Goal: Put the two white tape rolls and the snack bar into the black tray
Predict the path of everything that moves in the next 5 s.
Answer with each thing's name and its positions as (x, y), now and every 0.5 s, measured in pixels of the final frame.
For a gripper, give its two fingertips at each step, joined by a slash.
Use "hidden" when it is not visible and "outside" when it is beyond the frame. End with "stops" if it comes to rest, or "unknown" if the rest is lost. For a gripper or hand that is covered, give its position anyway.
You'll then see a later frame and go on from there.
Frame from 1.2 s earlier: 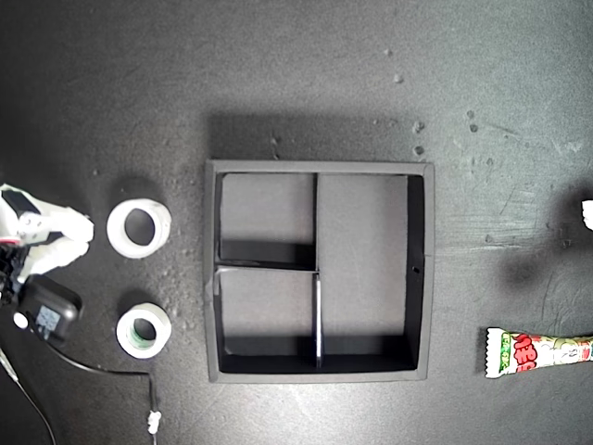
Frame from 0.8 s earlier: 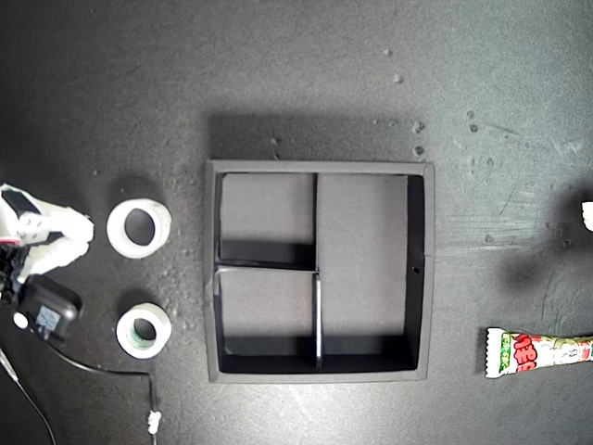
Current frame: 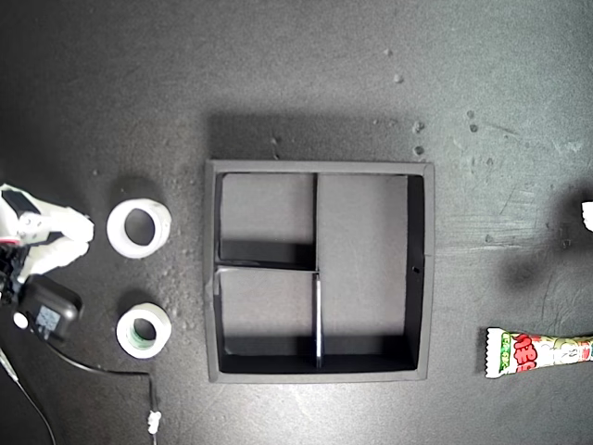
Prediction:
white tape roll: (139, 228) (139, 228) (139, 228) (147, 230) (149, 230) (148, 231) (141, 229) (167, 233) (233, 229) (266, 211) (267, 216)
robot's left gripper: (82, 239)/(82, 239) (82, 239)/(82, 239) (90, 233)/(90, 231) (139, 254)/(149, 238) (118, 252)/(135, 236) (125, 257)/(143, 245) (134, 241)/(136, 239) (136, 236)/(138, 235) (225, 252)/(228, 250) (239, 232)/(241, 231) (237, 246)/(258, 230)
robot's right gripper: (590, 230)/(590, 230) (590, 232)/(590, 232) (589, 223)/(589, 223) (545, 242)/(545, 242) (544, 226)/(544, 226) (543, 238)/(543, 238) outside (562, 146)/(562, 145) outside (590, 334)/(590, 333) (577, 399)/(571, 356)

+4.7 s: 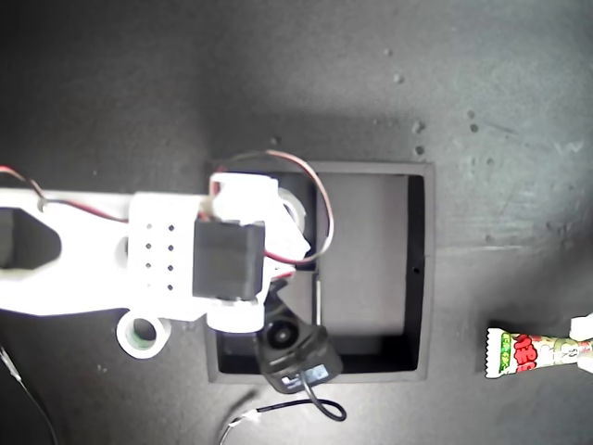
white tape roll: (273, 217) (263, 215) stops
white tape roll with green core: (144, 331) (144, 331) (144, 331) (144, 331) (144, 331) (139, 329) (124, 329) (198, 340) (235, 333) (256, 320) (273, 310)
wrapped snack bar: (576, 350) (576, 350) (575, 341) (573, 302) (496, 252) (437, 230) (394, 254) (381, 257) stops
robot's left gripper: (242, 243)/(245, 241) (229, 246)/(252, 227) (126, 313)/(143, 294) (104, 350)/(118, 336) (114, 351)/(129, 338) (119, 349)/(133, 337) (120, 336)/(122, 334) (177, 353)/(180, 351) (228, 339)/(239, 333) (177, 307)/(181, 304) (101, 232)/(102, 231)
robot's right gripper: (580, 369)/(579, 358) (580, 389)/(575, 346) (569, 359)/(569, 354) (528, 331)/(529, 327) (504, 241)/(503, 237) (432, 244)/(429, 243) (381, 264)/(378, 263) (406, 285)/(368, 269) (461, 303)/(461, 302) outside (586, 240)/(586, 240)

